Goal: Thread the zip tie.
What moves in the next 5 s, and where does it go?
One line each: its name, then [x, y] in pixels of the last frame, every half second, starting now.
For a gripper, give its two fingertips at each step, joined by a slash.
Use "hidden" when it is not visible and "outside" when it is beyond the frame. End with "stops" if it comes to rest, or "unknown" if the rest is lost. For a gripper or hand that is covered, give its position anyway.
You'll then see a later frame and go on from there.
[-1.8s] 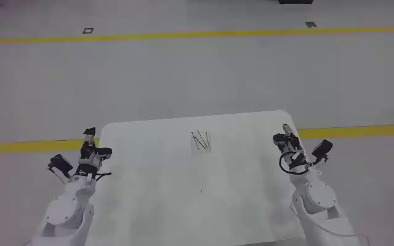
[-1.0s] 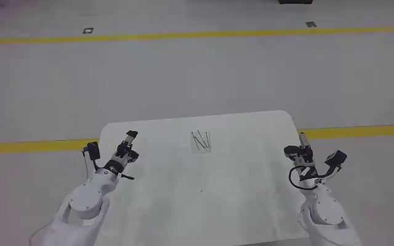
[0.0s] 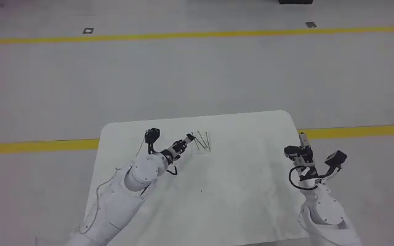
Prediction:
left gripper: [193, 136]/[179, 156] [199, 130]/[187, 146] [198, 132]/[187, 145] [197, 133]/[186, 143] [196, 135]/[185, 142] [195, 137]/[184, 144] [195, 139]/[182, 146] [194, 141]/[182, 148] [195, 141]/[184, 148] [196, 141]/[187, 148] [196, 141]/[189, 148]

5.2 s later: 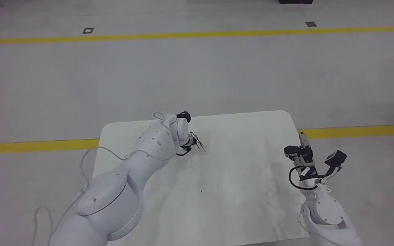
clear plastic box: [199, 143] [200, 145] [199, 145] [204, 147] [204, 153] [205, 160] [203, 167] [202, 174] [201, 180] stops
black zip tie: [200, 143] [201, 146] [199, 145] [204, 146] [205, 151] [206, 157] [203, 163] [201, 170] [199, 175] [199, 175] hidden
black zip tie: [198, 140] [199, 143] [198, 143] [202, 146] [203, 151] [204, 157] [201, 163] [198, 170] [196, 175] hidden hidden
left gripper: [196, 141]/[190, 148] [197, 143]/[192, 149] [196, 143]/[192, 148] [201, 144]/[196, 149] [202, 152]/[196, 156] [203, 159]/[196, 163] [200, 167]/[194, 170] [198, 174]/[192, 177] [197, 180]/[191, 183] [203, 179]/[193, 184] [211, 181]/[199, 185]

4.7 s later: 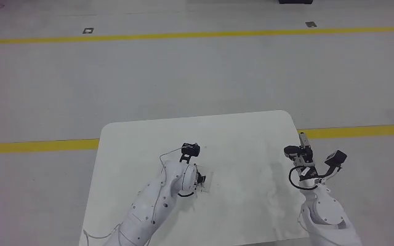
clear plastic box: [203, 181] [203, 181] [202, 181] [200, 181] [198, 181] [197, 181] [195, 181] hidden hidden hidden hidden
black zip tie: [199, 175] hidden hidden hidden [204, 185] stops
left gripper: [205, 179]/[194, 184] [215, 182]/[202, 185] [222, 179]/[207, 183] [223, 173]/[208, 180] [220, 171]/[206, 179] [215, 172]/[204, 179] [211, 172]/[202, 180] [210, 173]/[203, 179] [209, 173]/[203, 179] stops

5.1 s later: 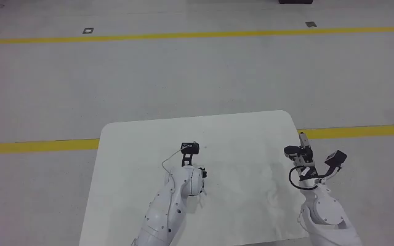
black zip tie: [203, 183] [201, 182] [199, 180] [199, 179] [205, 181] [211, 182] [217, 182] [224, 182] [230, 182] [231, 183] [231, 185]
left gripper: [206, 173]/[203, 177] [204, 173]/[202, 176] [203, 172]/[201, 175] [203, 172]/[201, 175] [209, 176]/[207, 177] [216, 179]/[214, 180] [222, 179]/[219, 181] [227, 179]/[225, 181] [233, 179]/[231, 181] [234, 181]/[232, 183] [234, 183]/[232, 186]
right gripper: [302, 133]/[286, 151] [302, 133]/[286, 151] [302, 133]/[286, 151] [302, 133]/[286, 151] [302, 133]/[286, 151] [302, 133]/[286, 151] [292, 134]/[278, 150] [280, 136]/[269, 150] [268, 138]/[259, 149] [256, 147]/[248, 156] [245, 157]/[238, 165]

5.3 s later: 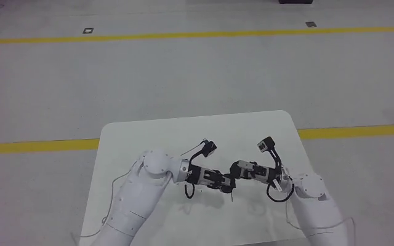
black zip tie: [231, 186] [229, 186] [228, 188] [228, 189] [228, 189] [228, 188] [228, 181] [230, 165] [230, 160] [230, 155] [228, 153]
left gripper: [235, 184]/[231, 187] [231, 184]/[228, 188] [231, 185]/[228, 188] [231, 186]/[228, 189] [231, 187]/[228, 190] [231, 186]/[227, 191] [236, 177]/[223, 188] [231, 160]/[222, 175] [229, 156]/[224, 171] [227, 152]/[226, 168] [227, 148]/[227, 164]
right gripper: [238, 163]/[231, 170] [232, 167]/[229, 171] [229, 169]/[228, 172] [227, 171]/[227, 173] [227, 172]/[227, 173] [227, 172]/[227, 173] [230, 165]/[230, 167] [235, 154]/[234, 157] [236, 150]/[235, 153] [237, 146]/[235, 149] [234, 145]/[233, 148]

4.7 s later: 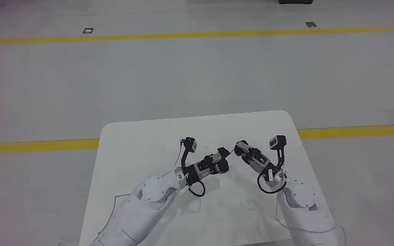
black zip tie: [230, 153] [227, 153] [227, 151] [226, 151] [226, 153] [226, 154] [225, 154] [224, 154] [223, 153] [222, 152] [220, 153]
left gripper: [227, 151]/[227, 167] [228, 146]/[227, 162] [228, 145]/[228, 160] [228, 145]/[229, 158] [229, 146]/[230, 158] [230, 147]/[231, 159] [228, 148]/[230, 157] [226, 148]/[229, 156] [225, 148]/[228, 156] [225, 149]/[227, 154] [223, 149]/[225, 154]
right gripper: [237, 144]/[236, 147] [233, 146]/[231, 149] [235, 143]/[233, 147] [234, 142]/[233, 146] [233, 143]/[232, 147] [232, 145]/[232, 148] [230, 145]/[230, 148] [230, 145]/[230, 148] [230, 144]/[229, 148] [233, 141]/[231, 148] [246, 140]/[240, 153]

